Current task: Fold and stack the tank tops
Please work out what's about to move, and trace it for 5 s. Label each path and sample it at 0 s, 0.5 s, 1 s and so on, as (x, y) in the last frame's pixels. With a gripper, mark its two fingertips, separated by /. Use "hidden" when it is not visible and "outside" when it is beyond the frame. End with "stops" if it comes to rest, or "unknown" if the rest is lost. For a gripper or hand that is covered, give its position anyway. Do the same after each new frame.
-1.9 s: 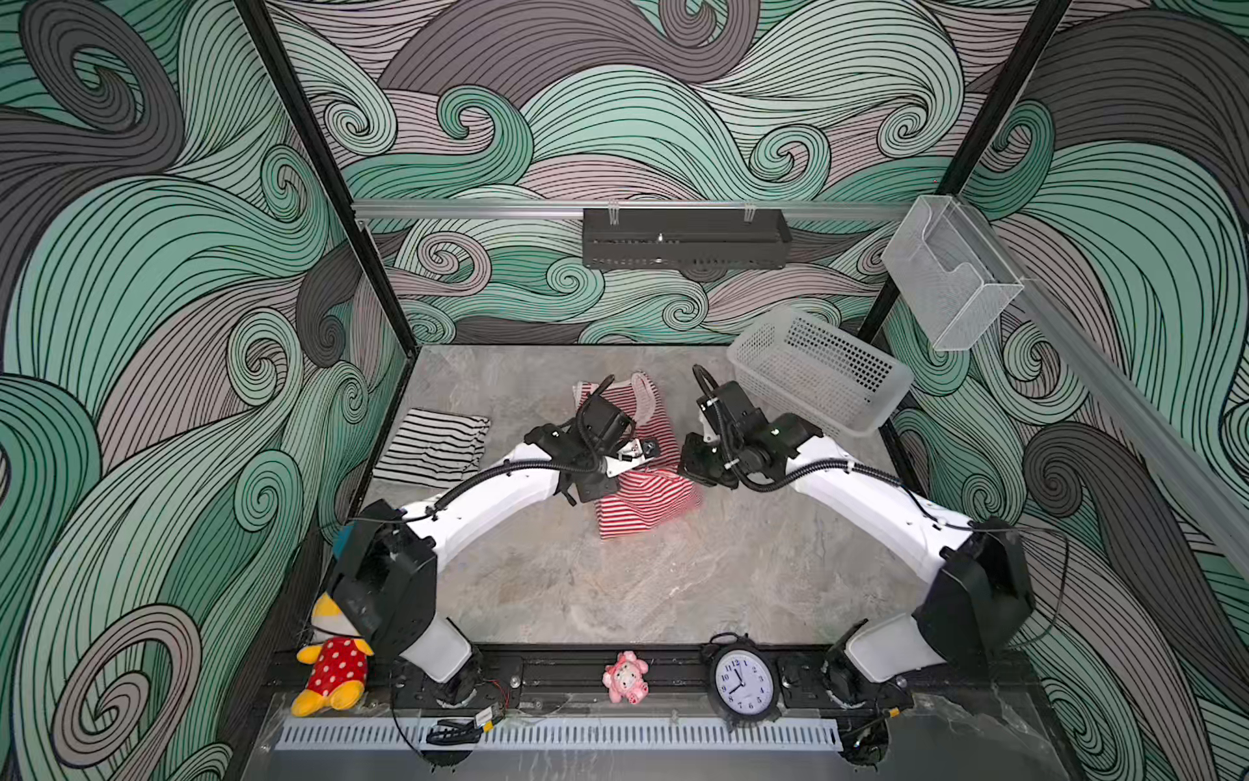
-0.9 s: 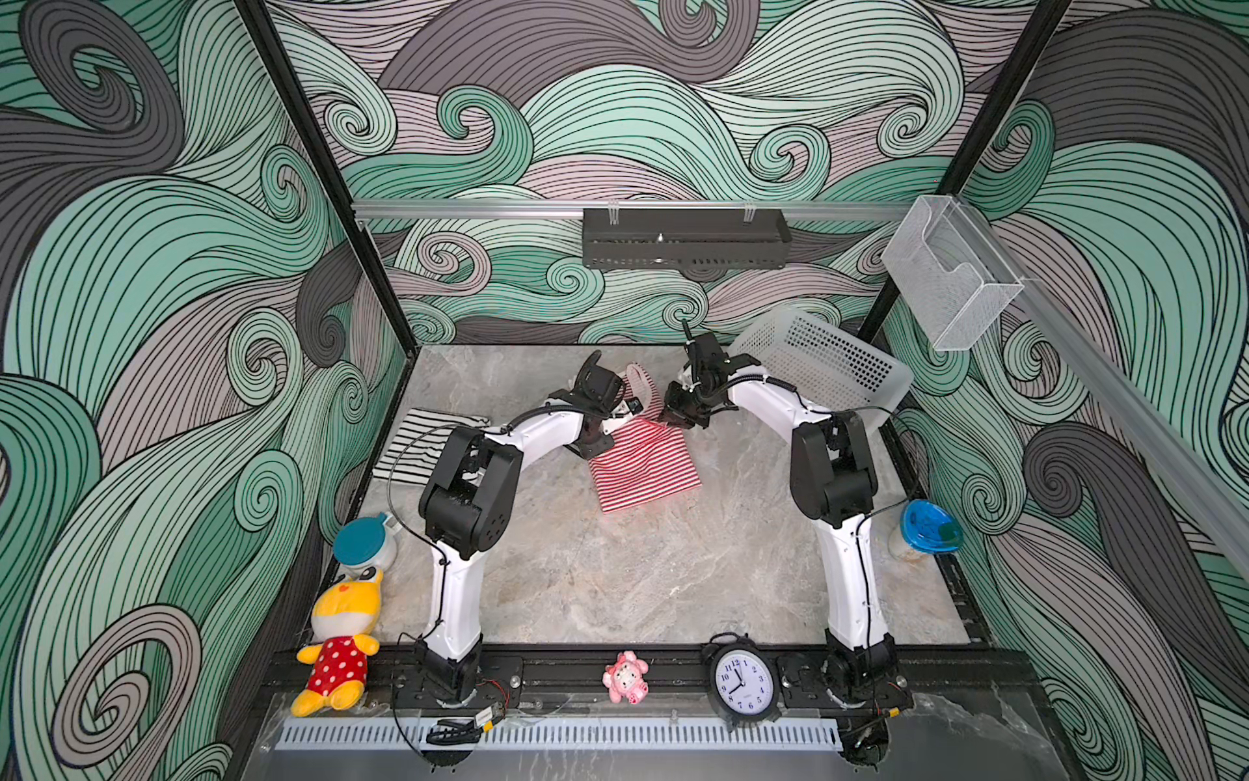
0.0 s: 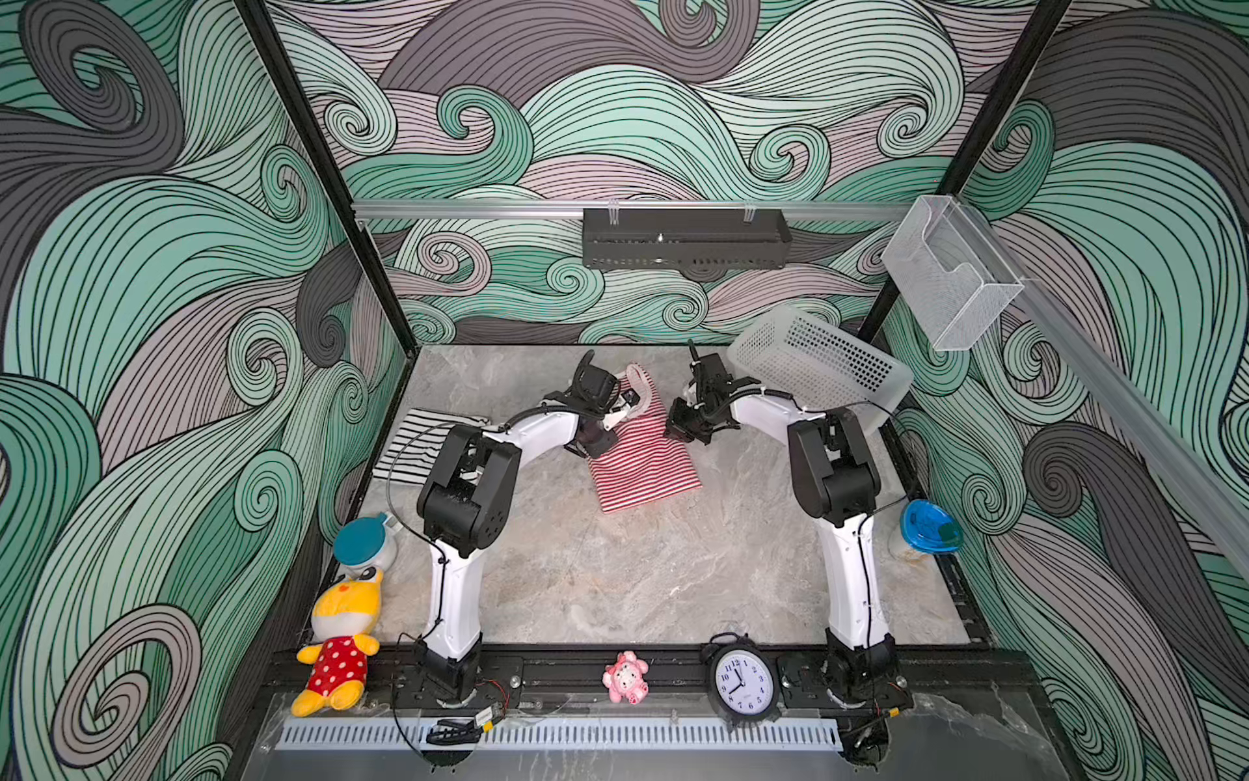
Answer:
red and white striped tank top: (634, 441) (634, 441) (634, 441) (634, 441) (634, 441) (634, 441) (634, 441) (634, 441) (634, 444) (653, 473) (691, 517)
robot's left gripper: (596, 432)/(601, 439) (574, 435)/(579, 441) (564, 440)/(574, 452) (595, 489)/(604, 505) (598, 492)/(607, 508) (603, 496)/(611, 513) (604, 503)/(611, 520) (609, 502)/(613, 512) (613, 514)/(613, 515) (637, 559)/(637, 559) (683, 584)/(683, 585)
robot's right gripper: (665, 433)/(665, 433) (671, 431)/(673, 432) (678, 429)/(689, 435) (697, 491)/(714, 502) (689, 482)/(698, 490) (692, 486)/(693, 488) (693, 489)/(694, 489) (694, 490)/(694, 491) (693, 483)/(694, 483) (716, 495)/(717, 496) (756, 506)/(757, 507)

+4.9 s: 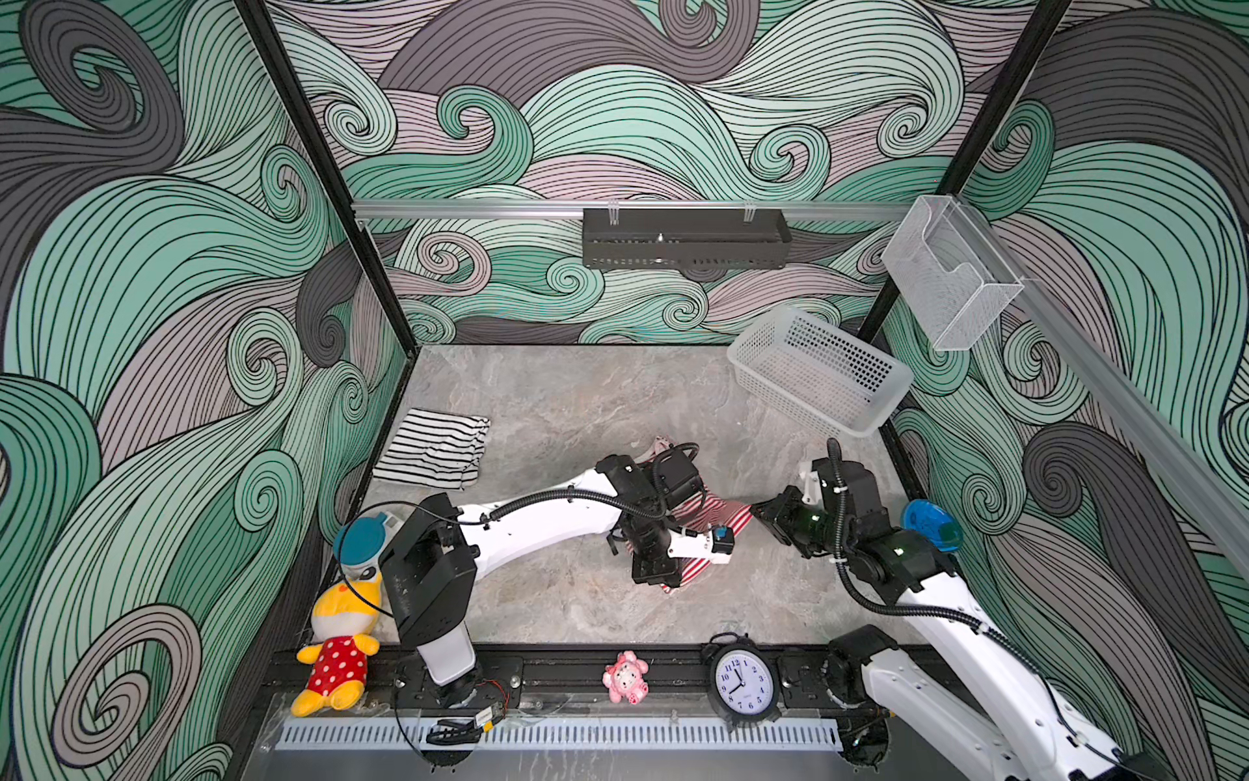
red and white striped tank top: (691, 517) (691, 517) (663, 471) (653, 472) (643, 473) (640, 474) (635, 476) (636, 479) (639, 483) (642, 495) (648, 498)
robot's left gripper: (675, 585)/(675, 585) (674, 546)/(674, 547) (625, 465)/(625, 465) (606, 464)/(606, 465) (600, 476)/(600, 476) (568, 488)/(577, 496) (575, 457)/(586, 467) (601, 472)/(610, 479) (581, 488)/(591, 496) (577, 462)/(587, 471) (605, 505)/(614, 515)
robot's right gripper: (752, 508)/(752, 509) (746, 471)/(747, 471) (689, 407)/(689, 408) (666, 417)/(667, 417) (652, 403)/(669, 414) (645, 424)/(654, 429) (621, 422)/(629, 426) (635, 437)/(647, 444) (650, 439)/(661, 446) (676, 495)/(688, 501) (658, 452)/(667, 457)

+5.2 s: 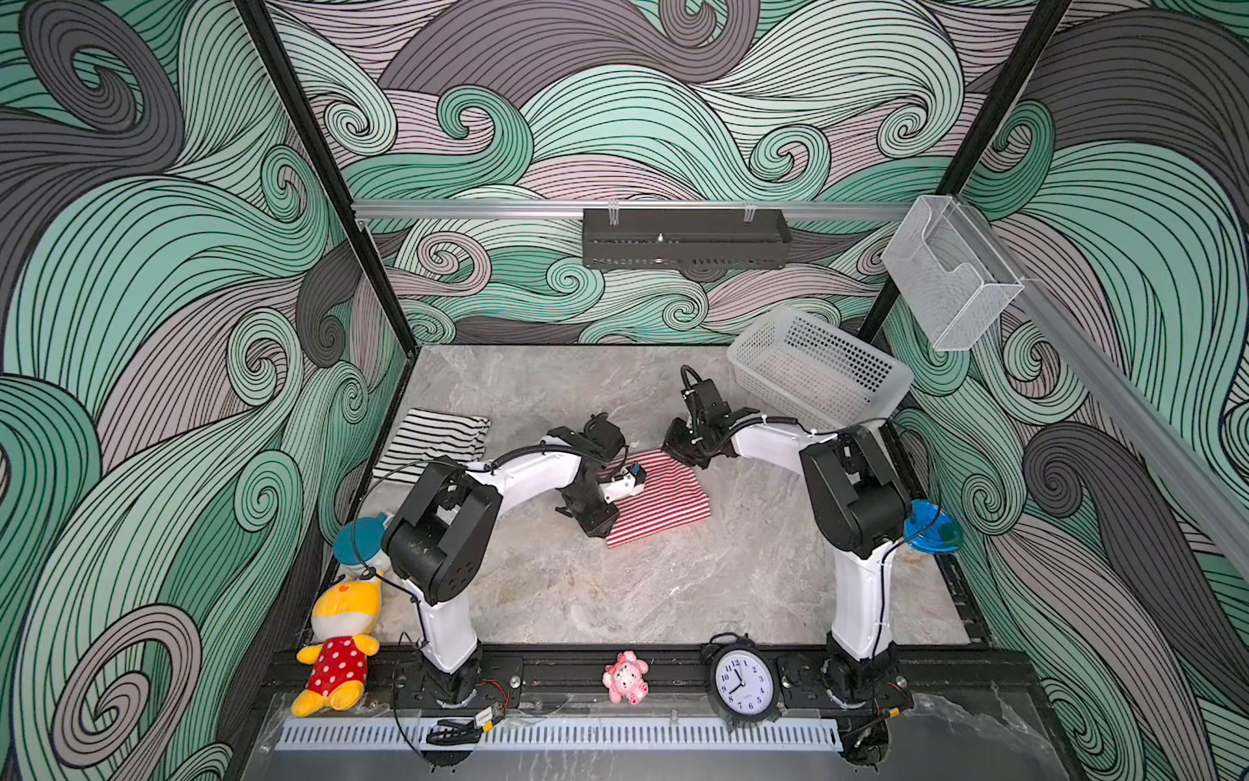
red and white striped tank top: (650, 496) (652, 492) (652, 492) (654, 496) (665, 496) (698, 499) (739, 504) (755, 506) (754, 505) (752, 504) (742, 498)
black and white striped tank top: (433, 447) (433, 447) (433, 447) (433, 447) (471, 456) (522, 469) (566, 480) (584, 484) stops
robot's left gripper: (598, 525)/(606, 535) (575, 509)/(585, 520) (462, 425)/(480, 427) (438, 445)/(456, 444) (472, 464)/(487, 464) (563, 486)/(578, 487) (623, 490)/(639, 490) (637, 471)/(653, 475) (665, 495)/(682, 503) (670, 511)/(688, 516) (665, 499)/(683, 502)
robot's right gripper: (663, 448)/(671, 453) (671, 450)/(681, 457) (588, 460)/(603, 465) (565, 483)/(581, 487) (583, 482)/(599, 486) (632, 487)/(648, 494) (679, 492)/(694, 500) (689, 477)/(707, 487) (802, 512)/(831, 536) (795, 518)/(826, 548) (768, 511)/(797, 537)

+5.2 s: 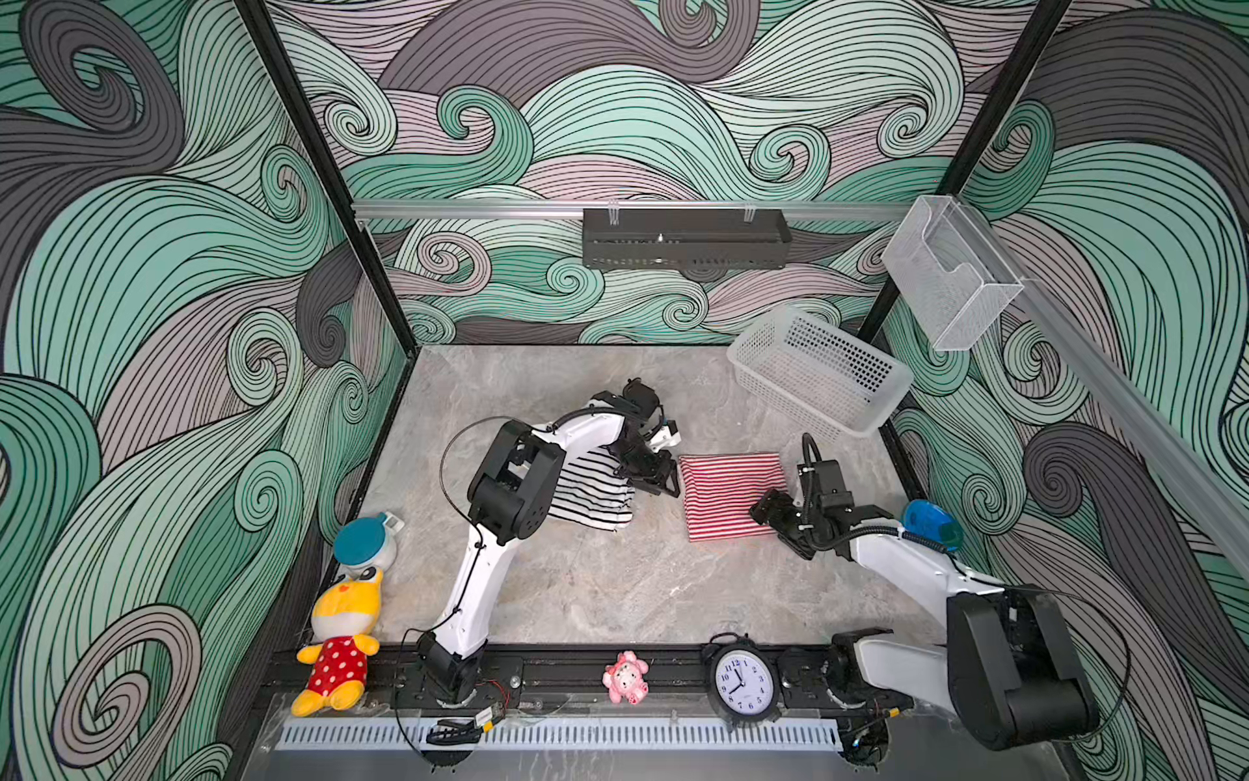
red and white striped tank top: (736, 494) (723, 490) (718, 488) (718, 488) (718, 488) (718, 488) (717, 487) (704, 480) (650, 460) (596, 447) (584, 469)
robot's left gripper: (660, 492)/(678, 494) (653, 482)/(671, 483) (663, 481)/(681, 479) (667, 470)/(683, 469) (675, 470)/(682, 469) (678, 469)/(680, 469) (678, 466)/(679, 466) (673, 460)/(673, 460) (639, 413)/(640, 413) (562, 417)/(563, 417) (552, 429)/(553, 429)
robot's right gripper: (750, 512)/(781, 535) (735, 508)/(767, 531) (763, 512)/(789, 537) (760, 516)/(778, 537) (758, 515)/(775, 536) (755, 517)/(768, 534) (756, 521)/(757, 522) (748, 508)/(749, 509) (711, 480)/(712, 481) (627, 474)/(628, 475) (612, 479)/(613, 479)

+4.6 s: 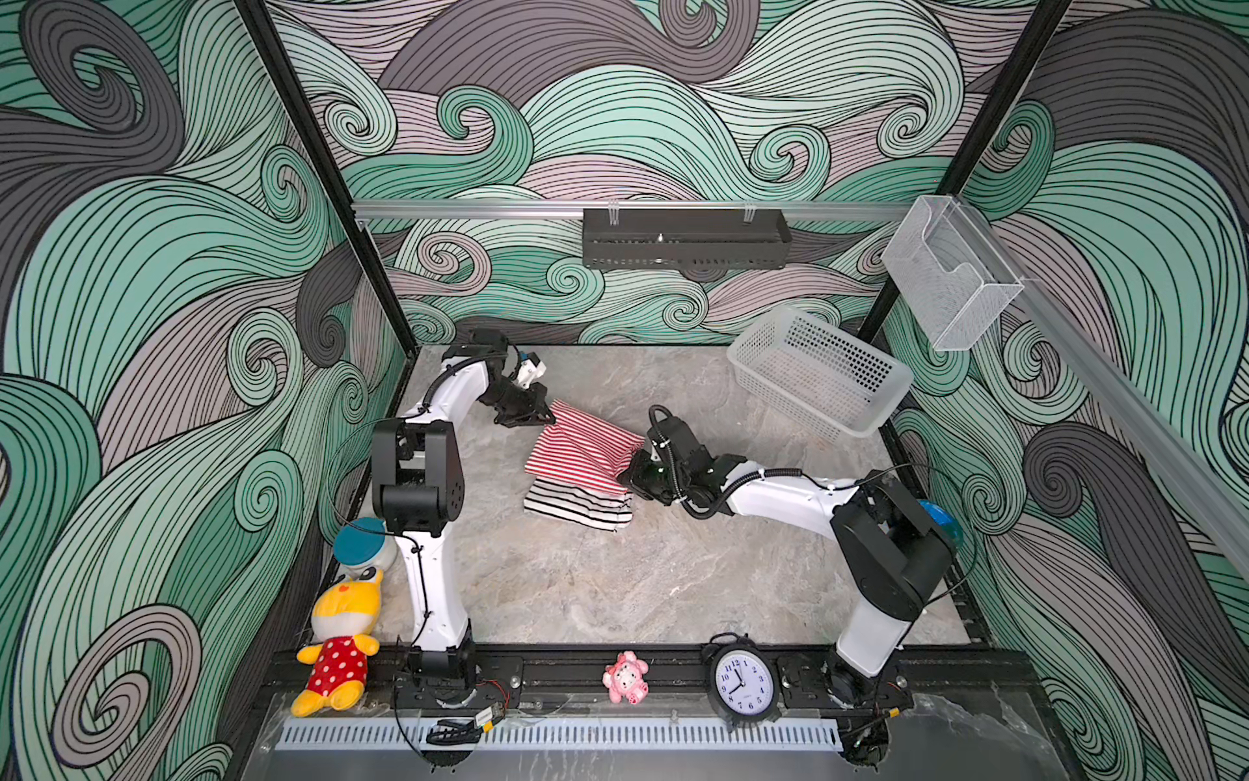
red and white striped tank top: (586, 451) (583, 473) (580, 488) (576, 494) (574, 496) (568, 490) (572, 490) (573, 490) (582, 490) (595, 492) (597, 492)
robot's left gripper: (554, 421)/(555, 421) (552, 433)/(553, 433) (551, 466)/(551, 466) (541, 469)/(547, 468) (528, 460)/(536, 459) (524, 494)/(531, 493) (533, 496)/(540, 495) (508, 486)/(516, 486) (532, 499)/(539, 499) (502, 485)/(520, 485) (468, 461)/(509, 453)
robot's right gripper: (620, 478)/(621, 479) (610, 483)/(611, 484) (609, 520)/(615, 523) (601, 545)/(624, 553) (627, 529)/(632, 531) (612, 500)/(618, 503) (634, 465)/(646, 470) (668, 477)/(694, 485) (699, 472)/(729, 481) (748, 456)/(792, 473) (796, 471)/(845, 482)

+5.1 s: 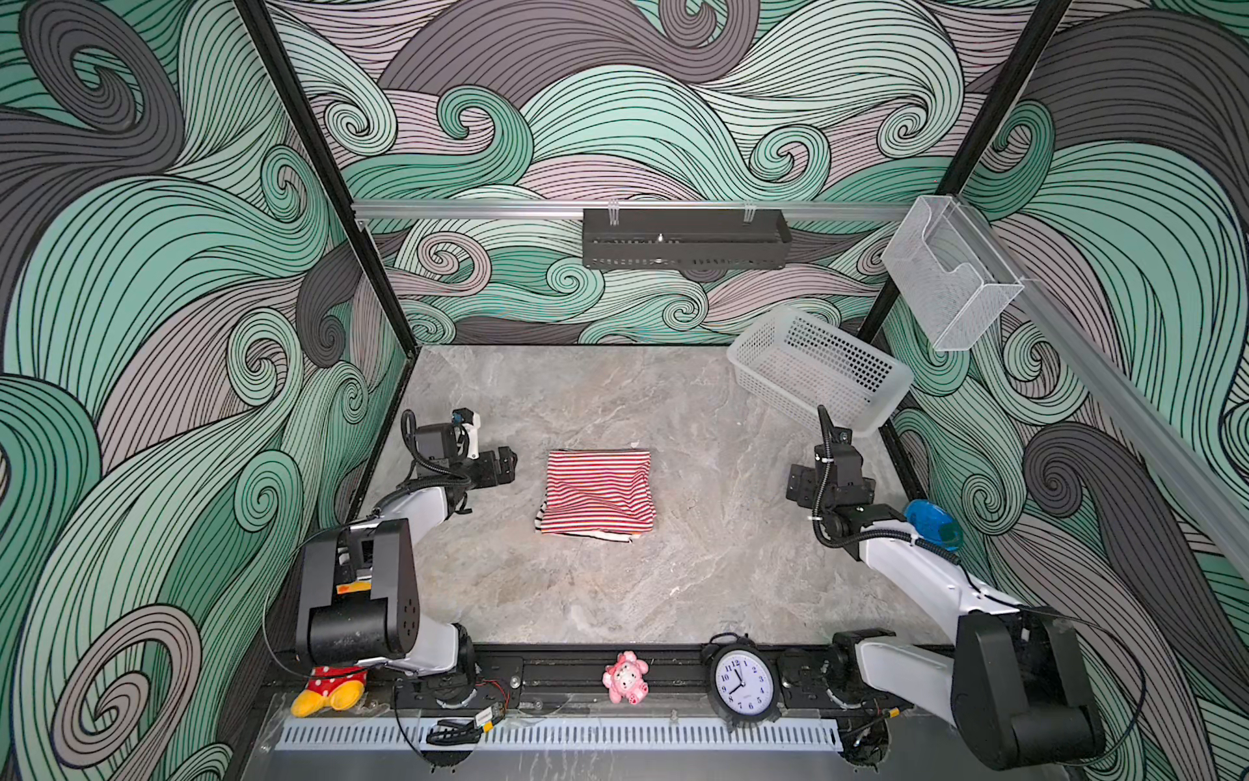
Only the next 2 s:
robot's right gripper: (800, 474)/(850, 484) (791, 453)/(839, 459) (780, 449)/(827, 452) stops

